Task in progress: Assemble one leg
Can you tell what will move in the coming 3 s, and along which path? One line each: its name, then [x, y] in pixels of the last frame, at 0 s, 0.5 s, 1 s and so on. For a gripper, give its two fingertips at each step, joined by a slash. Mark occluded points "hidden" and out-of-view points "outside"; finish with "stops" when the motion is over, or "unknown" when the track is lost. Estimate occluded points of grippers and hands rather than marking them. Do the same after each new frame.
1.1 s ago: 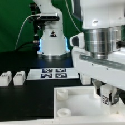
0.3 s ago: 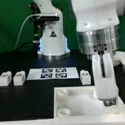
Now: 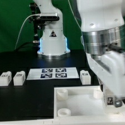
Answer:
white table leg with marker tags: [111, 99] [111, 99] [111, 99] [105, 99] [110, 99] [109, 99] [108, 99]
white square tabletop with sockets: [90, 104] [90, 104] [90, 104] [86, 103] [90, 104] [89, 103] [88, 103]
gripper: [106, 92]/[117, 104] [101, 95]/outside [90, 98]/[118, 97] [98, 97]/[111, 98] [105, 95]/[113, 100] [110, 94]/[110, 100] [109, 93]/[107, 101]

